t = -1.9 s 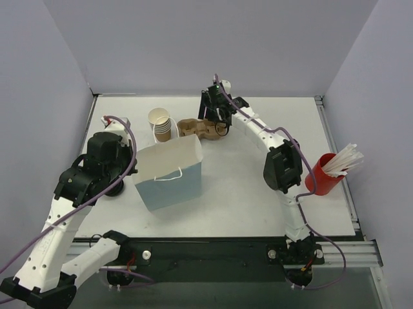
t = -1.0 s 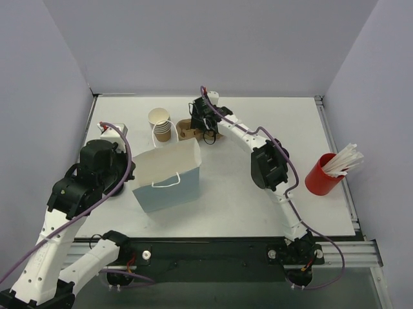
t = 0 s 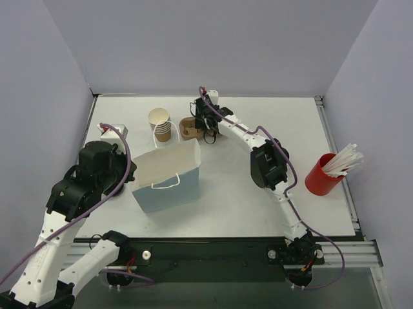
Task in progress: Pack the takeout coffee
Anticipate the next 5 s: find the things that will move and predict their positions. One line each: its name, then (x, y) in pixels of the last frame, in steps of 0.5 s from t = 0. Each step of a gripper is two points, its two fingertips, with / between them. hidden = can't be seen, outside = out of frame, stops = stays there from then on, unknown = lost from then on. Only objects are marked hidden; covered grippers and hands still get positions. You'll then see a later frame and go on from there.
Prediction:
robot's right gripper: (200, 124)/(207, 124) (204, 123)/(212, 124) (206, 119)/(217, 120) (204, 120)/(215, 121) (206, 121)/(214, 121) (206, 122)/(214, 123) (208, 122)/(214, 122) (212, 113)/(216, 114) (204, 115)/(215, 116) (205, 123)/(214, 123) (207, 123)/(214, 123)

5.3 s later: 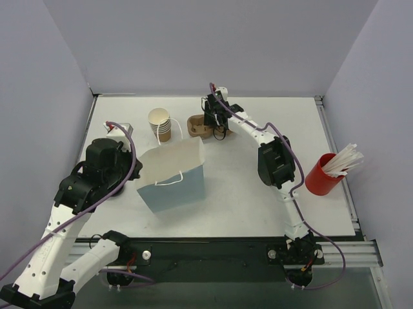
brown pulp cup carrier: (211, 126) (213, 126) (216, 129) (217, 127) (218, 126) (222, 131) (223, 131) (223, 131) (223, 131) (223, 131) (223, 126)
brown pulp cup carrier: (211, 127) (213, 128) (216, 131) (217, 129) (218, 128) (222, 132) stops
robot's left gripper: (141, 165)/(141, 165) (143, 164)/(143, 164) (148, 160)/(148, 160) stops
robot's right gripper: (208, 121)/(215, 121) (210, 121)/(217, 121) (213, 125)/(220, 125) (215, 123)/(222, 122) (215, 120)/(223, 120) (218, 123)/(224, 123) (215, 122)/(225, 121) (217, 125)/(228, 125) (219, 126)/(227, 126) (220, 126)/(227, 126) (220, 120)/(227, 120)

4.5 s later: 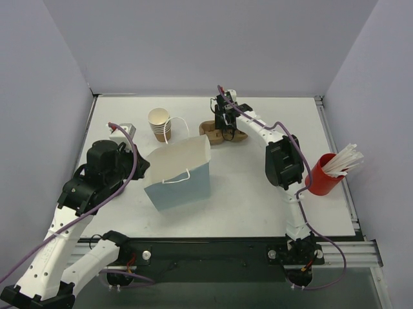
brown pulp cup carrier: (223, 131) (223, 126) (228, 104) (237, 106) (224, 122) (200, 130) (181, 136) (182, 145) (181, 154) hidden hidden
robot's left gripper: (149, 163)/(149, 163) (149, 163)/(149, 163) (144, 161)/(152, 161) (127, 163)/(145, 163) (122, 165)/(141, 163) (135, 166)/(147, 164) (142, 166)/(144, 166) (146, 167)/(146, 167) stops
robot's right gripper: (220, 126)/(227, 126) (220, 120)/(227, 120) (225, 100)/(232, 100) (234, 97)/(243, 97) (231, 115)/(240, 115) (191, 123)/(198, 123) (175, 128)/(182, 129) (178, 141)/(186, 143) (180, 144)/(187, 145) (179, 157)/(186, 158) (179, 158)/(187, 158)

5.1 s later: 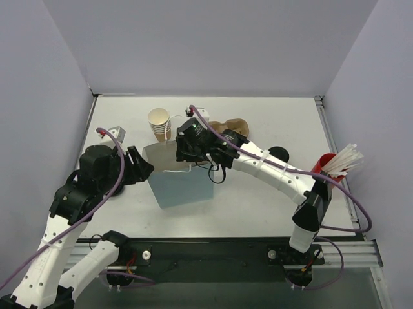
light blue paper bag: (180, 171) (180, 171) (180, 171) (182, 168) (190, 156) (191, 157) (192, 161) (195, 164) (195, 165) stops
brown pulp cup carrier: hidden hidden hidden hidden (189, 159) (191, 159) (192, 162) (193, 165) stops
robot's left gripper: (140, 168)/(154, 166) (133, 162)/(151, 159) (128, 172)/(148, 167) (142, 174)/(156, 169) (145, 153)/(159, 148) (136, 157)/(153, 153) (146, 170)/(162, 166) (153, 170)/(167, 166) (148, 160)/(162, 156) (154, 166)/(168, 163) (160, 162)/(160, 162)
robot's right gripper: (177, 155)/(187, 154) (188, 144)/(200, 141) (202, 139)/(216, 135) (208, 140)/(220, 137) (215, 130)/(215, 130) (221, 139)/(221, 139) (221, 144)/(221, 144) (224, 150)/(224, 150) (223, 150)/(223, 150) (220, 152)/(220, 152) (219, 152)/(219, 152)

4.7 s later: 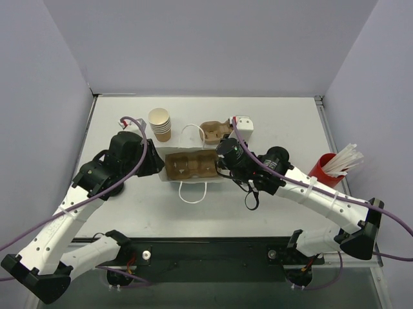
light blue paper bag: (193, 165) (195, 169) (196, 173) stops
brown pulp cup carrier: (193, 165) (196, 167) (200, 169) (202, 171) stops
robot's left gripper: (156, 165)/(164, 163) (162, 166)/(162, 166) (165, 173)/(165, 173) stops
robot's right gripper: (220, 152)/(220, 152) (213, 152)/(220, 151) (234, 139)/(251, 139) (270, 142)/(286, 146) (270, 152)/(290, 154) (267, 155)/(285, 152) (269, 153)/(287, 150) stops

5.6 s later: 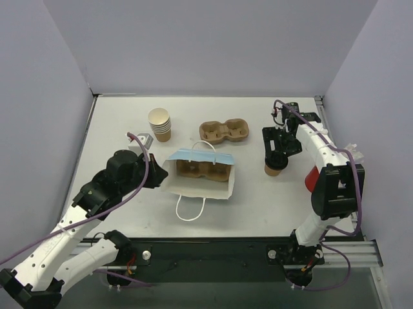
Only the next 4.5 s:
light blue paper bag: (199, 174) (198, 174) (197, 176) (197, 175) (197, 175) (197, 174) (197, 175) (195, 166) stops
black-lidded coffee cup: (276, 164) (275, 164) (266, 158) (235, 137) (205, 152) (181, 165) hidden hidden hidden (191, 162)
robot's right gripper: (267, 157)/(284, 155) (267, 158)/(283, 157) (257, 154)/(273, 150) (238, 125)/(256, 114) (205, 164)/(216, 142) (185, 178)/(194, 154) (189, 187)/(194, 165) (200, 188)/(202, 169) (203, 174)/(205, 156) (203, 169)/(202, 151)

